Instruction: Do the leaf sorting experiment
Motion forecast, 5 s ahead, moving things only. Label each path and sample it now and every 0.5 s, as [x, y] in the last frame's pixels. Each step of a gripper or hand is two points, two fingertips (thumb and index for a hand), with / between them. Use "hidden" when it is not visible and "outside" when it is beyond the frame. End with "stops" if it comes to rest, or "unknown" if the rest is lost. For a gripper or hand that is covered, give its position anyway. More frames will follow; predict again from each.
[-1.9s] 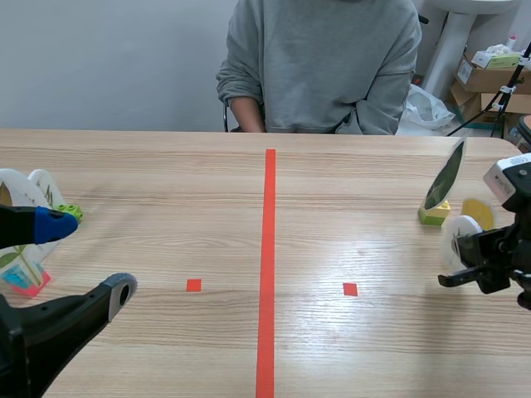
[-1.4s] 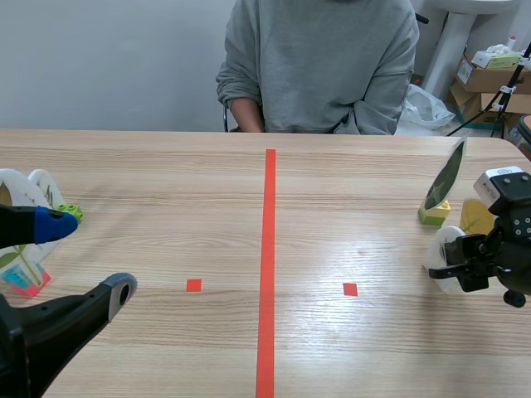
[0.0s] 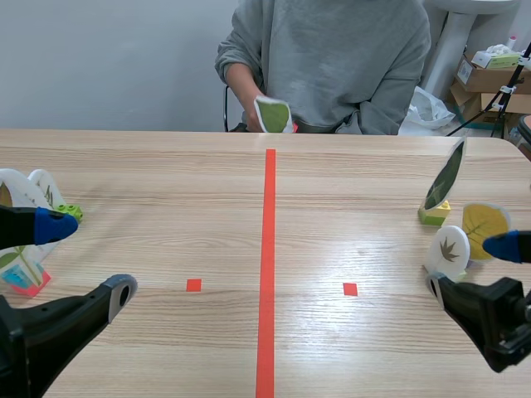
broad green leaf cutout on red block: [275, 118] [264, 182] [267, 210] [268, 210] [268, 210] [268, 210] [268, 210] [268, 210] [268, 210] [268, 210] [286, 204]
human hand: [280, 122]/[269, 132] [272, 201]/[251, 211] [293, 233]/[256, 240] [297, 130]/[281, 126] outside outside outside outside [302, 12]/[314, 9] outside outside
robot's right gripper: [438, 273]/[493, 245] [420, 247]/[476, 212] [420, 247]/[476, 212] [420, 247]/[476, 212] [420, 247]/[476, 212] [421, 248]/[477, 213] [427, 255]/[482, 217] [387, 219]/[429, 179] [308, 215]/[336, 178] [252, 221]/[280, 185] [261, 214]/[274, 197]

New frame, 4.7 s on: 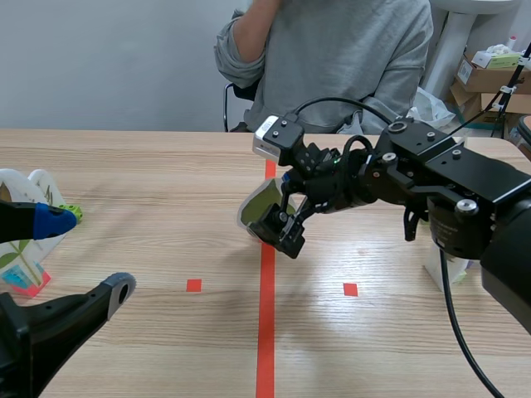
broad green leaf cutout on red block: [268, 210] [299, 200] [330, 190] [363, 194] [397, 209] stops
human hand: outside outside outside outside outside outside outside outside [276, 215]/[249, 225] [278, 219]/[250, 230] [285, 155]/[262, 158]
robot's right gripper: [253, 220]/[280, 185] [265, 209]/[270, 203] [290, 190]/[290, 189] [394, 184]/[395, 184] [403, 198]/[410, 197] [385, 202]/[423, 193] [388, 175]/[431, 159] [411, 242]/[458, 213] [413, 276]/[458, 240] [413, 275]/[458, 239] [416, 279]/[461, 241]

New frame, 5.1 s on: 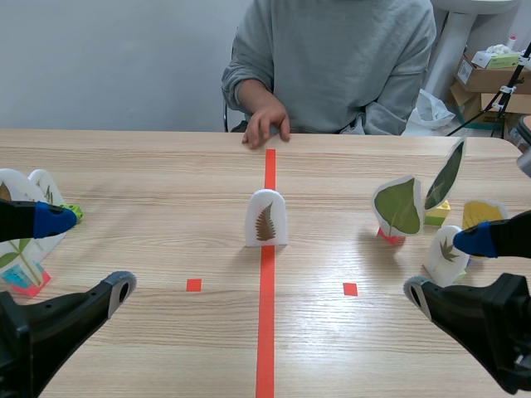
white card with dense brown fern: [266, 219] [266, 219] [266, 219] [266, 219] [266, 219] [267, 219] [268, 219] [254, 225] [229, 234] [205, 244] [51, 216]
robot's left gripper: [73, 225]/[125, 274] [73, 225]/[125, 274] [73, 225]/[125, 274] [87, 214]/[134, 256] [168, 222]/[200, 253] [240, 212]/[274, 237] [260, 214]/[277, 226] [269, 218]/[270, 218] [274, 210]/[275, 211] [201, 238]/[202, 238] [49, 215]/[51, 215]

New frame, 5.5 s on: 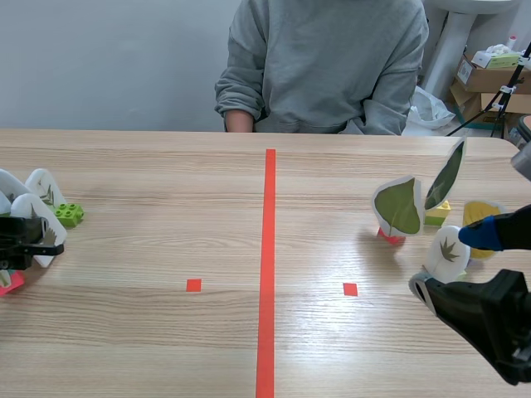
white card with dense brown fern: [38, 230] [5, 232] [3, 236] stops
white card with feathery brown fern: hidden hidden hidden hidden hidden hidden [290, 129] [282, 173] [274, 216] [270, 234] [270, 234]
human hand: outside outside outside outside outside outside [279, 125]/[273, 133] [275, 156]/[258, 164] [270, 187]/[244, 196] outside outside
robot's left gripper: [35, 223]/[37, 223] [0, 225]/[2, 225] outside/[13, 230] outside/[20, 238] outside/[46, 230] [38, 228]/[93, 266] [46, 244]/[97, 286] stops

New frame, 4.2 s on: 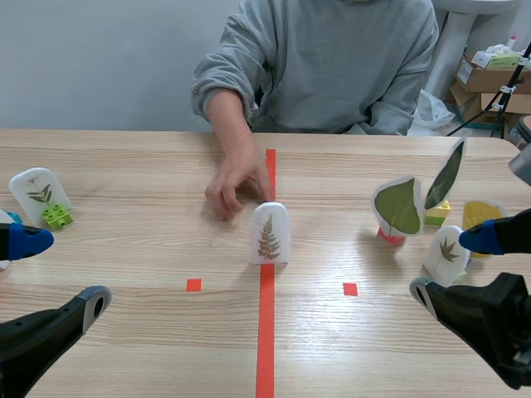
robot's left gripper: [50, 245]/[100, 289] [50, 245]/[100, 289] [50, 245]/[100, 289] [50, 245]/[100, 289] [50, 241]/[100, 285] [91, 250]/[126, 290] [173, 252]/[200, 283] [249, 238]/[283, 263] [265, 232]/[298, 255] [279, 241]/[283, 244] [281, 229]/[282, 229]

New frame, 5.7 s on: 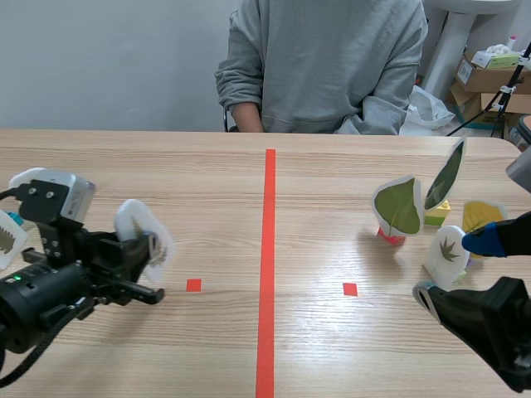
white card with dense brown fern: [2, 238] [2, 235] [3, 229] stops
white card with feathery brown fern: [145, 240] [67, 241] [2, 244] stops
green fern cutout on blue block: hidden hidden hidden hidden hidden hidden [261, 95] [279, 86] [297, 84] [270, 128] [253, 155]
human hand: outside outside outside outside outside outside [261, 88]/[271, 108] [279, 90]/[288, 105] [299, 103]/[304, 111] [280, 148]/[273, 159] [268, 175]/[254, 187]
robot's left gripper: [144, 238]/[145, 238] [31, 240]/[33, 240] outside outside outside/[7, 254] outside/[19, 269] [17, 207]/[88, 251] [48, 207]/[117, 255] stops

